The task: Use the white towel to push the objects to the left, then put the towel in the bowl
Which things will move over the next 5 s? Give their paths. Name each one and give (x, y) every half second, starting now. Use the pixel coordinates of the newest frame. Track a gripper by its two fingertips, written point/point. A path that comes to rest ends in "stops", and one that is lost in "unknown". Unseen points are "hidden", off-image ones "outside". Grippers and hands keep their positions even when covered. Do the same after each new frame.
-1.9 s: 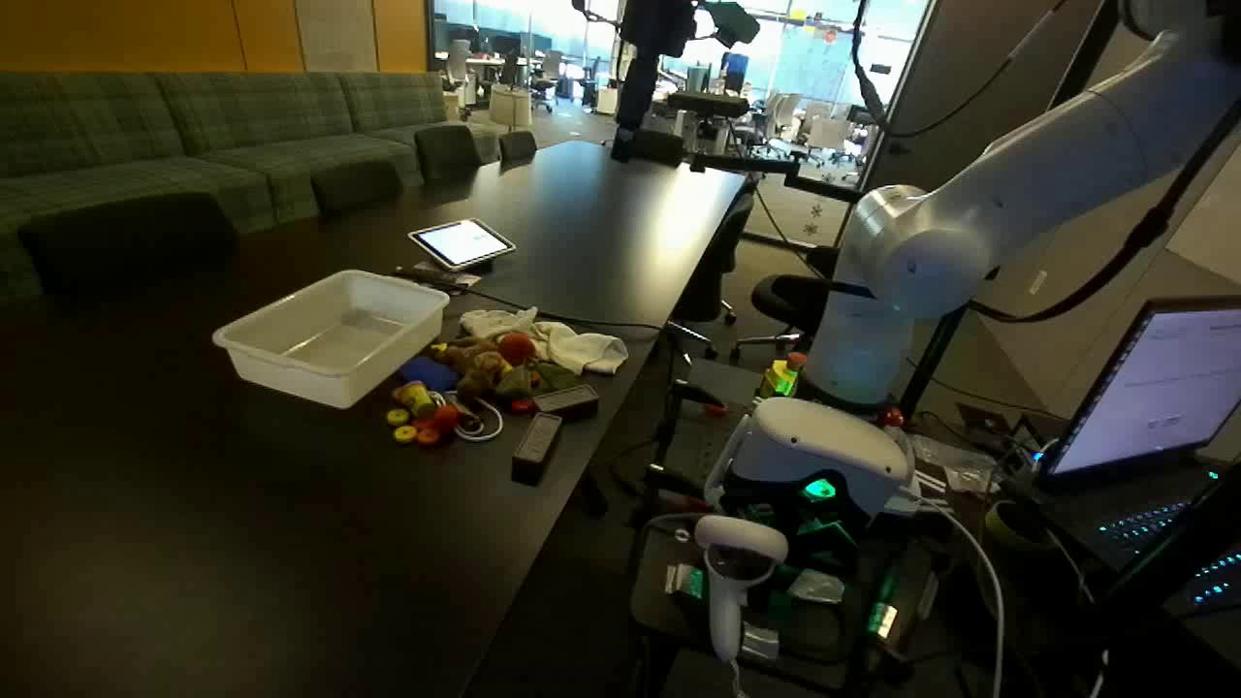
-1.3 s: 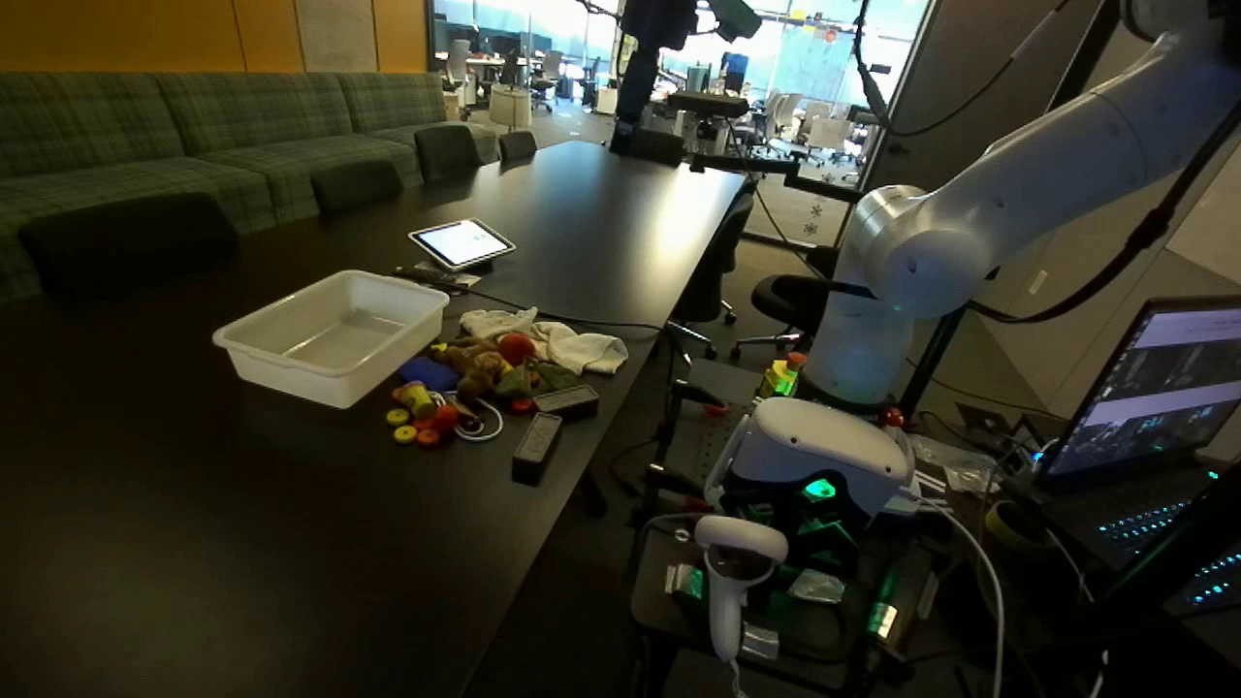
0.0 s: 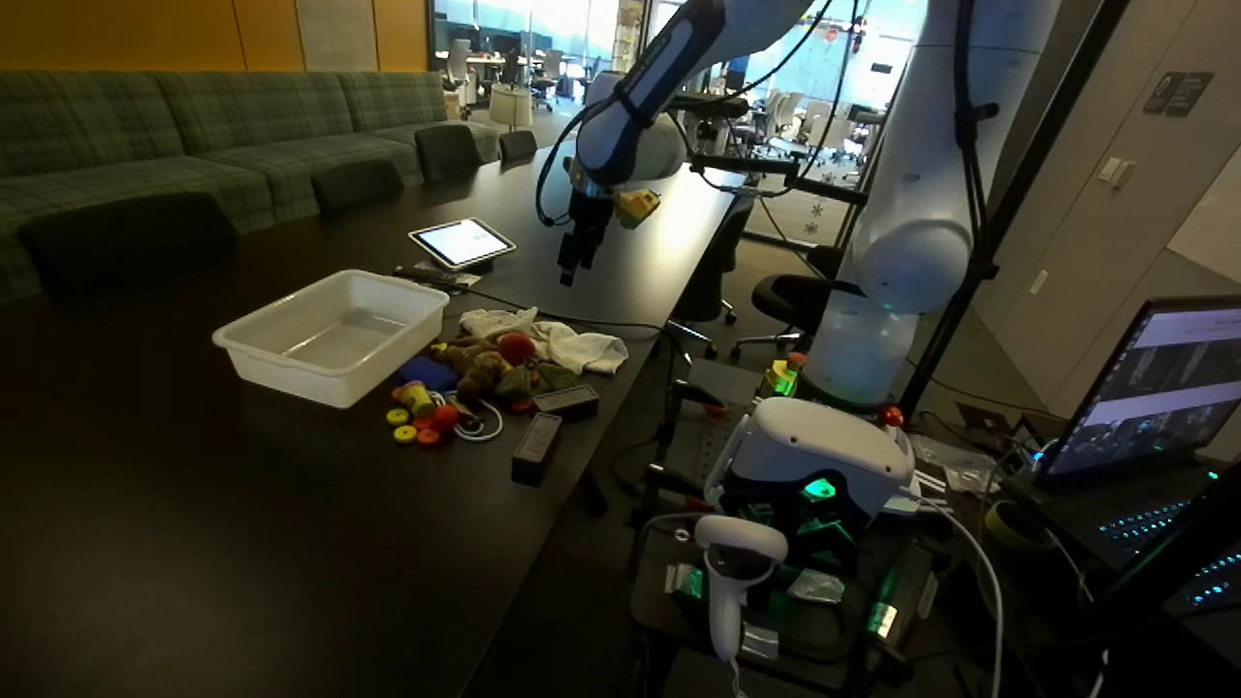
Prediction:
white towel: (549, 341) (549, 341) (549, 341) (549, 341) (549, 341) (550, 338) (555, 332) (581, 318) (616, 303) (631, 302) (626, 324)
gripper: (584, 267)/(567, 284) (582, 308)/(565, 324) (581, 325)/(563, 339) (580, 339)/(564, 353) (582, 344)/(567, 360) (582, 347)/(571, 360) (586, 344)/(582, 349) (613, 303)/(610, 307) (644, 266)/(643, 269) (652, 263)/(654, 266) (636, 291)/(640, 294)

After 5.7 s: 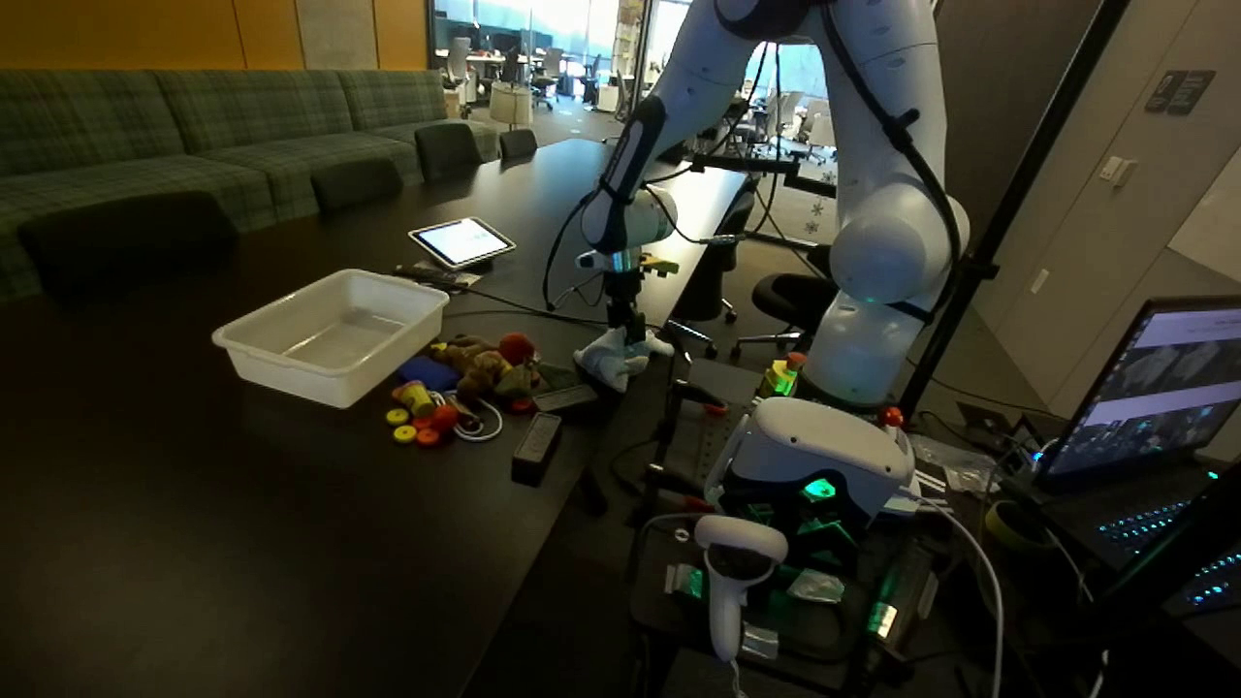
white towel: (619, 357) (619, 364) (617, 372) (594, 399) (561, 446) (520, 508) (510, 507) (528, 452) (546, 397) (552, 336) (546, 301)
dark whiteboard eraser: (537, 448) (537, 448) (536, 449) (527, 458) (496, 494) (434, 553) (401, 580) stops
dark whiteboard eraser: (566, 403) (566, 403) (564, 404) (530, 419) (486, 444) (420, 484) (384, 507) stops
red plush radish with green leaves: (522, 359) (522, 359) (522, 359) (517, 366) (487, 388) (436, 423) (410, 442) stops
yellow ring: (405, 434) (405, 434) (405, 434) (402, 435) (388, 441) (378, 444) stops
orange-red ring: (522, 405) (522, 405) (520, 406) hidden hidden (444, 493) stops
coiled white cord: (471, 417) (471, 417) (471, 417) (462, 422) (438, 430) (420, 427) (416, 420) stops
gripper: (626, 348)/(631, 352) (630, 364)/(634, 368) (625, 381)/(630, 384) (601, 411)/(607, 414) (568, 456)/(575, 460) (529, 526)/(539, 532) (490, 542)/(501, 549) (509, 447)/(520, 450) (565, 342)/(574, 342) (595, 263)/(600, 264) (553, 270)/(553, 272)

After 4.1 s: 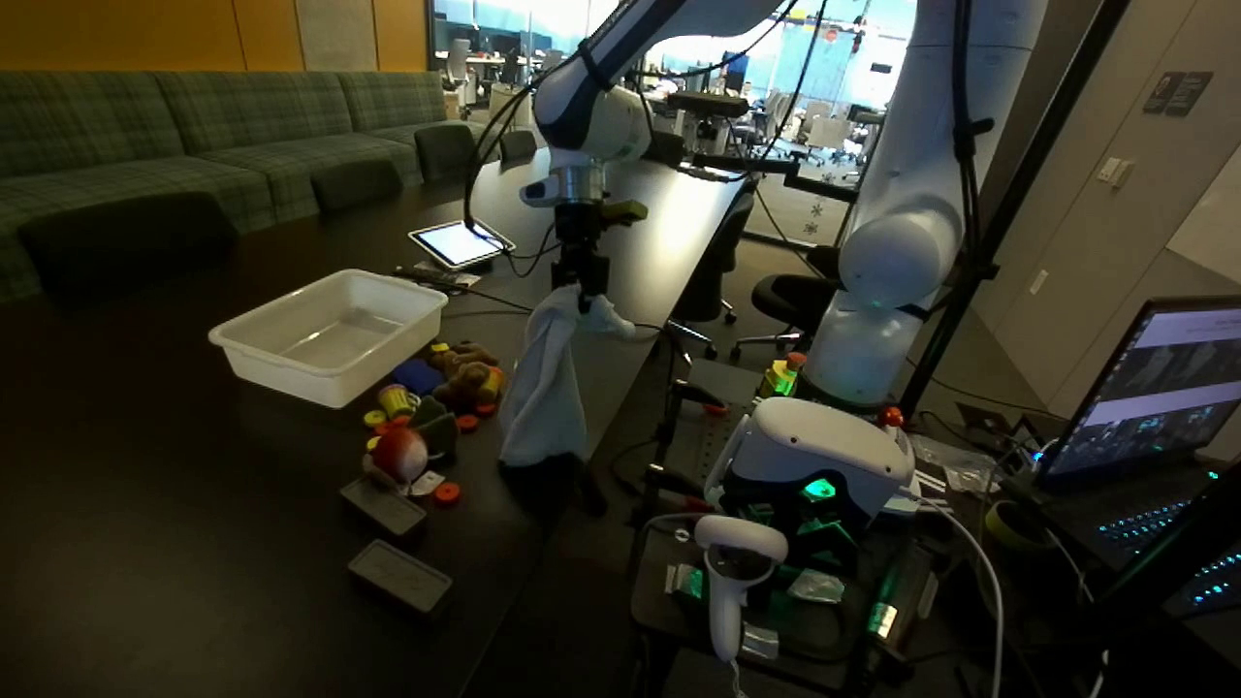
white towel: (551, 382) (552, 320) (540, 312) (535, 340) (536, 365) (519, 391) (487, 424) (449, 475) (421, 495) (429, 466) (462, 423)
dark whiteboard eraser: (384, 512) (384, 512) (384, 512) (384, 512) (384, 512) (384, 512) (378, 517) (332, 552) (291, 582) stops
red plush radish with green leaves: (405, 450) (405, 450) (405, 450) (405, 450) (405, 450) (407, 451) (395, 461) (347, 489) (311, 507) stops
brown plush animal: (463, 378) (463, 378) (463, 378) (463, 378) (462, 379) (450, 383) (410, 402) (368, 425) (351, 434) (358, 429) (372, 425)
blue fabric piece: (417, 376) (417, 376) (417, 376) (417, 376) (417, 376) (409, 377) (392, 382) (377, 393) hidden (382, 396) (382, 396)
small yellow cup: (396, 401) (396, 401) (396, 401) (396, 401) (396, 401) (377, 406) (334, 415) (288, 425) (250, 438) (225, 450) (233, 448)
yellow ring: (374, 417) (374, 417) (374, 417) (374, 417) (374, 417) (356, 423) (311, 435) (266, 447) (228, 460) (200, 474) (192, 479)
yellow ring: (376, 444) (376, 444) (376, 444) (376, 444) (376, 444) (369, 450) (345, 466) hidden hidden hidden hidden
orange-red ring: hidden hidden hidden hidden hidden (363, 438) (340, 445) (306, 455) (290, 459) stops
orange-red ring: (446, 493) (446, 493) (446, 493) (446, 493) (446, 493) (446, 493) (446, 493) hidden (403, 547) stops
orange-red ring: hidden hidden hidden hidden hidden (380, 392) (362, 393) hidden hidden (349, 397) (349, 397)
coiled white cord: (413, 417) (413, 417) (413, 417) (413, 417) (413, 417) (399, 419) (365, 430) (333, 443) (319, 448) stops
yellow cup with orange lid: (493, 382) (493, 382) (493, 382) (493, 382) (489, 385) hidden hidden (365, 452) hidden (372, 448) (376, 448)
gripper: (578, 317)/(587, 317) (590, 254)/(592, 255) (543, 287)/(543, 290) (548, 345)/(547, 348) (535, 379)/(535, 382) (506, 415)/(506, 419) (470, 444)/(471, 448) (430, 500)/(431, 505) (392, 540)/(392, 545) (409, 471)/(410, 475) (493, 397)/(495, 400)

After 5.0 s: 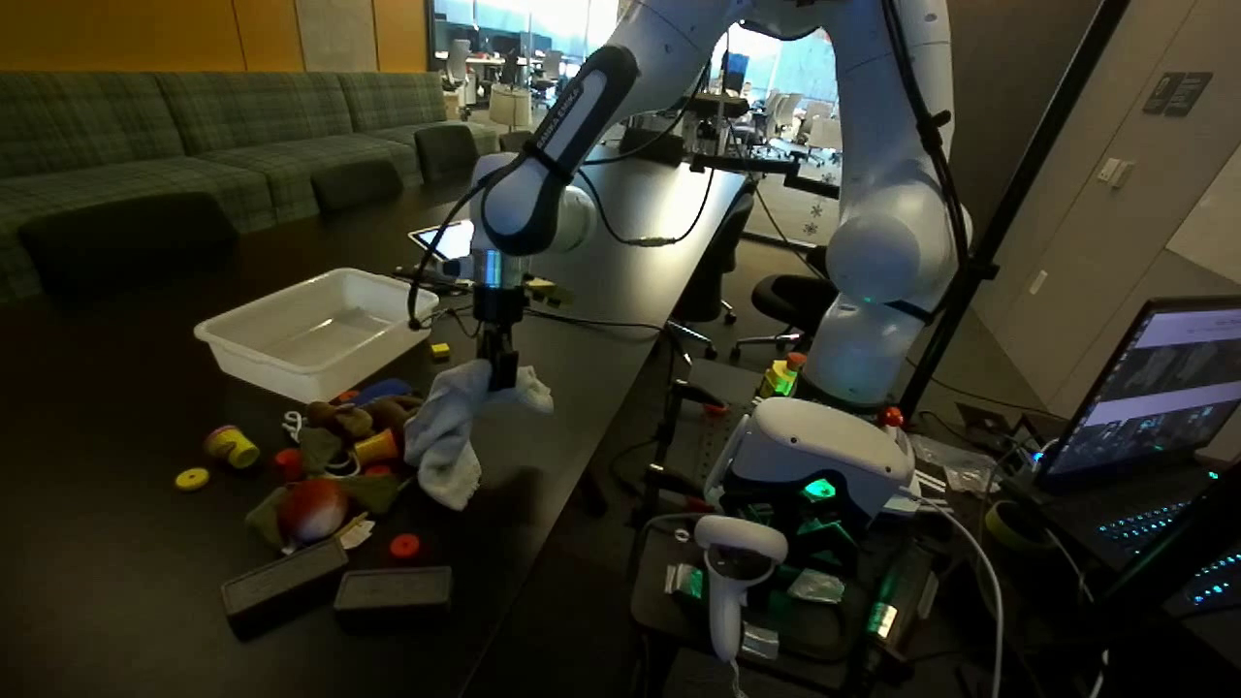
white towel: (462, 423) (518, 348) (527, 308) (510, 321) (494, 332) (486, 336) (470, 347) (449, 370) (414, 406) (370, 443) (367, 432)
white plastic tub: (318, 334) (318, 334) (318, 334) (318, 334) (318, 334) (317, 334) (297, 337) (272, 343) stops
dark whiteboard eraser: (285, 586) (285, 586) (285, 586) (285, 586) (285, 586) (285, 586) (285, 586) (285, 586) (269, 612) (240, 663) (235, 681)
red plush radish with green leaves: (312, 508) (312, 508) (312, 508) (312, 508) (312, 508) (312, 508) (312, 508) (312, 510) (299, 539) (275, 592) (270, 611)
brown plush animal: (372, 425) (380, 425) (380, 425) (380, 425) (380, 425) (380, 425) (380, 425) (378, 432) (364, 464) (339, 507) (330, 513)
blue fabric piece: (382, 396) (382, 396) (382, 396) (382, 396) (382, 396) (382, 396) (382, 396) (372, 406) (343, 438) (306, 477) (301, 483)
yellow ring: hidden hidden hidden hidden hidden hidden hidden hidden hidden (214, 561) (190, 574)
orange-red ring: (289, 459) (289, 459) (289, 459) (289, 459) (289, 459) (289, 459) (289, 459) (281, 464) (252, 480) (213, 500) (204, 504)
coiled white cord: (322, 448) (322, 448) (322, 448) (322, 448) (322, 448) (322, 448) (322, 448) (309, 451) (282, 477) (251, 521) (237, 531)
yellow cup with orange lid: (376, 448) (376, 448) (376, 448) (376, 448) (376, 448) (376, 448) (376, 448) (370, 457) (352, 489) (327, 535) (318, 549)
gripper: (493, 397)/(495, 400) (547, 305)/(548, 307) (532, 271)/(531, 273) (488, 297)/(486, 299) (470, 321)/(467, 323) (456, 333)/(453, 335) (431, 344)/(429, 346) (402, 379)/(399, 382) (376, 427)/(372, 431) (337, 472)/(332, 476) (334, 438)/(329, 443)

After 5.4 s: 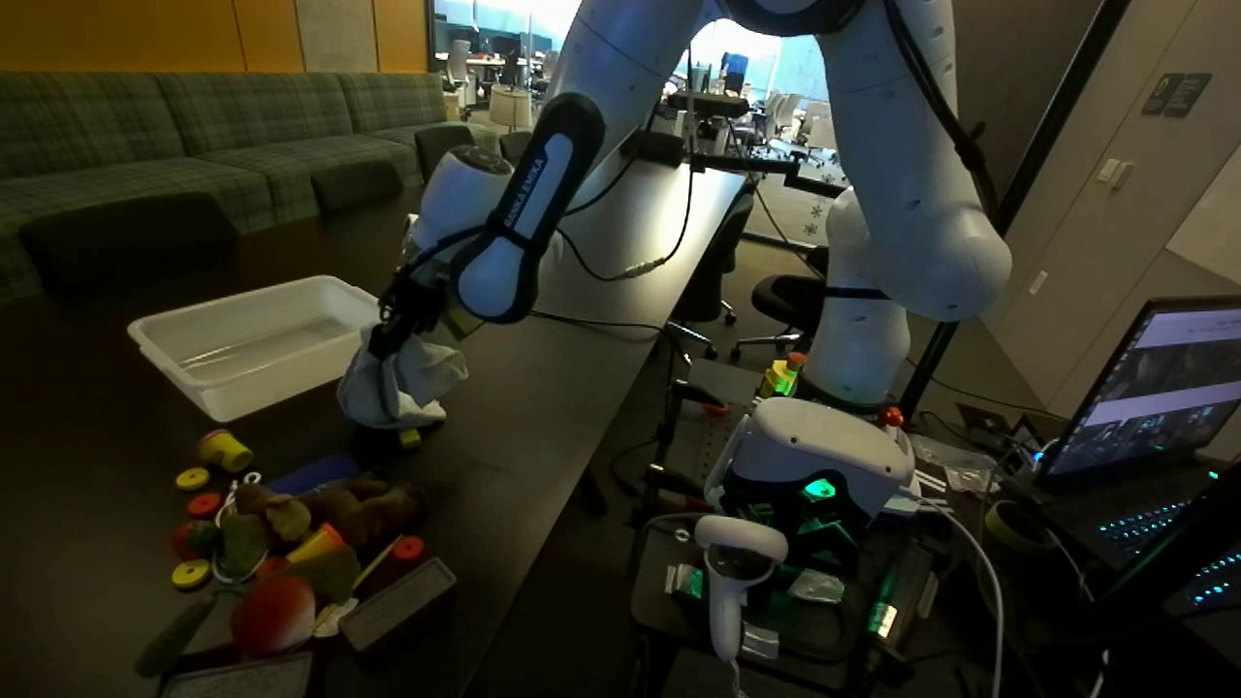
white towel: (399, 380) (449, 371) (494, 366) (498, 389) (483, 408) (442, 427) (393, 445) (347, 467) (371, 413) (414, 340) (432, 343)
red plush radish with green leaves: (270, 611) (270, 611) (270, 611) (270, 611) (270, 611) (270, 611) (265, 616) (239, 656) (233, 665) stops
brown plush animal: (330, 512) (330, 512) (330, 512) (330, 512) (330, 512) (330, 512) (320, 518) (290, 553) stops
blue fabric piece: (312, 477) (312, 477) (312, 477) (312, 477) (312, 477) (312, 477) (304, 482) (265, 510) (258, 518) stops
yellow ring: (190, 574) (190, 574) (190, 574) (190, 574) (190, 574) (190, 574) (187, 576) (123, 612) (109, 620) stops
orange-red ring: (204, 504) (204, 504) (204, 504) (204, 504) (204, 504) (204, 504) (199, 506) (169, 517) stops
small yellow block: (409, 438) (409, 438) (409, 438) (409, 438) (406, 438) (386, 437) (344, 441) hidden hidden (308, 463) (308, 463)
coiled white cord: (237, 531) (237, 531) (237, 531) (237, 531) (237, 531) (237, 531) (233, 533) (178, 574) (165, 584) stops
yellow cup with orange lid: (318, 549) (318, 549) (318, 549) (318, 549) (318, 549) (318, 549) (310, 554) (274, 594) (266, 603) stops
gripper: (393, 355)/(389, 358) (482, 312)/(479, 315) (529, 354)/(527, 357) (527, 406)/(528, 410) (491, 442)/(493, 446) (431, 459)/(432, 464) (380, 468)/(382, 473) (323, 490)/(325, 496) (338, 399)/(339, 405) (414, 300)/(413, 304) (465, 285)/(464, 289)

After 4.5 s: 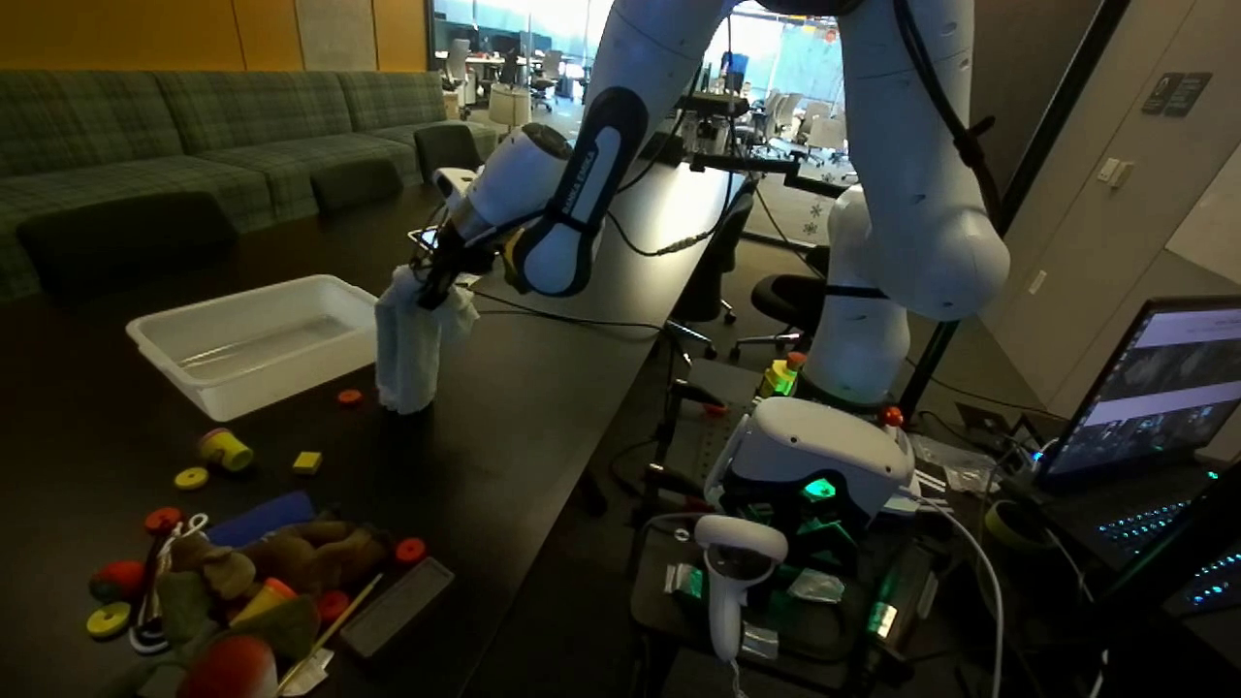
white towel: (417, 335) (434, 343) (450, 351) (458, 359) (449, 365) (424, 377) (382, 395) (340, 413) (290, 421) (237, 424) (187, 332)
blue fabric piece: (262, 522) (262, 522) (262, 522) (262, 522) (262, 522) (262, 522) (262, 522) (262, 522) (250, 516) (233, 507) (260, 503)
yellow ring: (192, 479) (192, 479) (192, 479) (192, 479) (192, 479) (192, 479) (192, 479) (192, 479) (183, 482) (169, 487) (165, 489)
orange-red ring: (349, 397) (349, 397) (349, 397) (349, 397) (349, 397) (349, 397) hidden hidden hidden hidden (241, 494)
small yellow block: (308, 463) (308, 463) (308, 463) (308, 463) (308, 463) (308, 463) (308, 463) (308, 463) (296, 473) (278, 488) hidden
gripper: (419, 296)/(418, 300) (466, 288)/(465, 292) (461, 334)/(461, 338) (449, 359)/(449, 363) (449, 375)/(449, 379) (408, 379)/(406, 383) (366, 392)/(363, 396) (327, 411)/(324, 415) (264, 461)/(260, 466) (185, 445)/(179, 450) (151, 273)/(143, 276)

